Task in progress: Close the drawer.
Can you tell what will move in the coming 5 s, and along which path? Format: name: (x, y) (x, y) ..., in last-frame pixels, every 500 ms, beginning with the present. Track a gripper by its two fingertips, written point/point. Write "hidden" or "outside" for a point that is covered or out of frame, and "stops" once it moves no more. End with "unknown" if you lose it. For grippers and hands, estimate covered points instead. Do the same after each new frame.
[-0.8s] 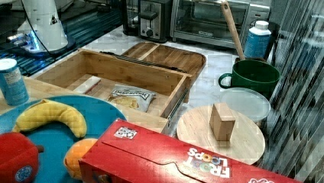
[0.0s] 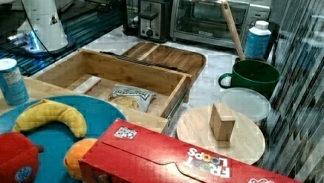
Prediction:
wooden drawer with black handle: (117, 85) (117, 85) (117, 85) (117, 85) (117, 85) (117, 85) (117, 85) (117, 85) (117, 85) (110, 91) (94, 105)
silver chip bag: (130, 99) (130, 99) (130, 99) (130, 99) (130, 99) (130, 99) (130, 99) (130, 99) (130, 99) (123, 106) (118, 111)
small white and red box: (87, 87) (87, 87) (87, 87) (87, 87) (87, 87) (87, 87) (87, 87) (87, 87) (87, 87) (79, 94) (72, 99)
black robot gripper: outside outside (158, 21)/(158, 16) (156, 27)/(157, 23) (153, 38)/(155, 34) (151, 49)/(152, 45) (149, 57)/(151, 53) (149, 61)/(151, 58) (149, 65)/(151, 62) (143, 71)/(145, 68) (130, 82)/(132, 80)

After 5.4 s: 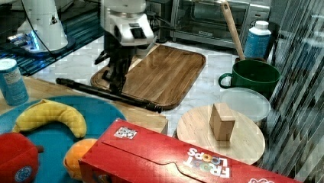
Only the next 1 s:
wooden drawer with black handle: (75, 122) (70, 127) (66, 129)
black robot gripper: (113, 97)/(116, 94) (110, 100)/(112, 98) (107, 103)/(110, 100)

